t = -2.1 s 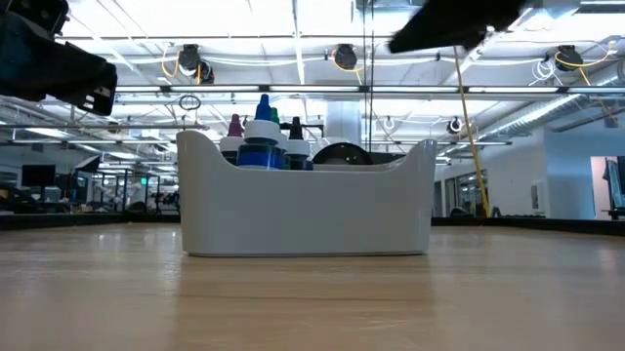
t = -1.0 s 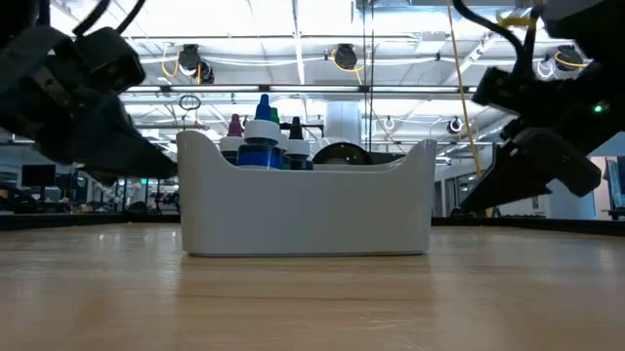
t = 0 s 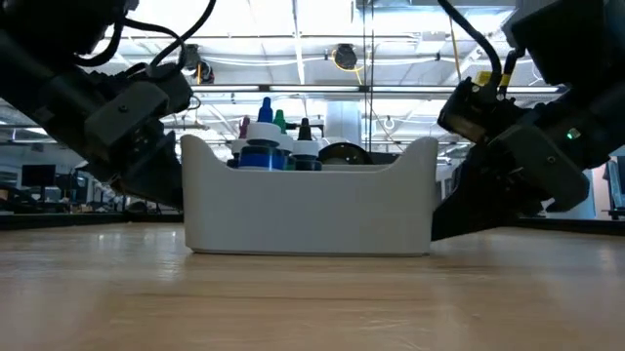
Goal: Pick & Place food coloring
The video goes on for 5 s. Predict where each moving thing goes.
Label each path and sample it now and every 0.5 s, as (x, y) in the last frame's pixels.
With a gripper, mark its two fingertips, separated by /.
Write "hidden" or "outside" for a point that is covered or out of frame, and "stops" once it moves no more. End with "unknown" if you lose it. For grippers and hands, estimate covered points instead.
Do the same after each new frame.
robot's left gripper: (215, 210)/(216, 210) (212, 216)/(212, 216) (206, 220)/(207, 220) (169, 222)/(169, 222) (179, 107)/(178, 107) (157, 111)/(157, 111) (137, 88)/(137, 88) (116, 60)/(116, 60) (118, 57)/(118, 57) (131, 66)/(131, 66) (136, 75)/(136, 75)
robot's right gripper: (416, 247)/(416, 247) (411, 248)/(411, 248) (410, 249)/(410, 249) (446, 191)/(446, 191) (456, 139)/(456, 139) (470, 116)/(470, 116) (476, 106)/(476, 106) (498, 83)/(498, 83) (504, 91)/(504, 91) (503, 88)/(503, 88) (496, 93)/(496, 93)

